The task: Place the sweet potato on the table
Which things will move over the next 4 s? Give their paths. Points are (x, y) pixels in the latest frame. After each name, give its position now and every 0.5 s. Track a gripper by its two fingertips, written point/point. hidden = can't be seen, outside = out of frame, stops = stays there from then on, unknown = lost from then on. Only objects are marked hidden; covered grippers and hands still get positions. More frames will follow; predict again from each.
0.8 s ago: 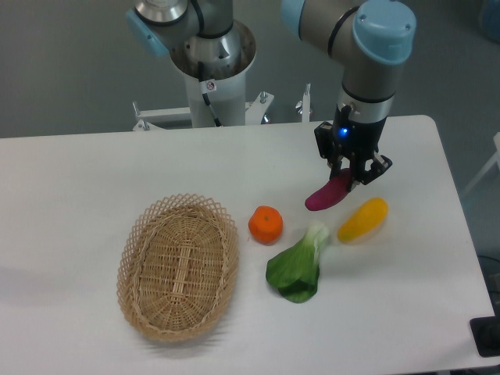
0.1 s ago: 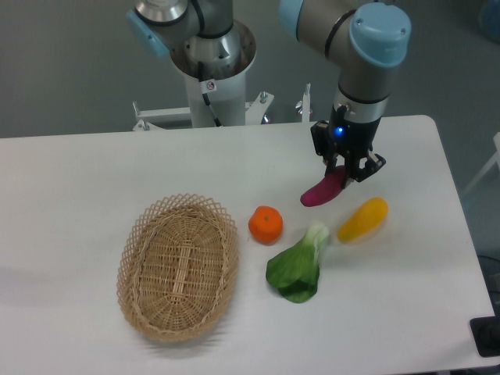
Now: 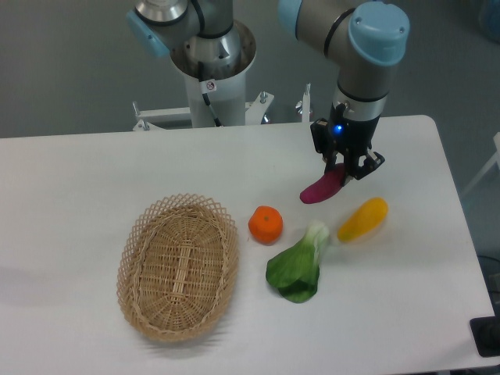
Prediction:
purple sweet potato: (323, 186) (316, 174) (307, 180) (305, 187) (306, 197) (315, 206) stops
gripper: (340, 181)/(331, 175) (335, 169)/(328, 163) (324, 176)/(318, 169) (320, 189)/(314, 182) (328, 194)/(311, 177) (349, 192)/(321, 166) (385, 172)/(348, 149) (417, 129)/(380, 99) (422, 120)/(390, 88)

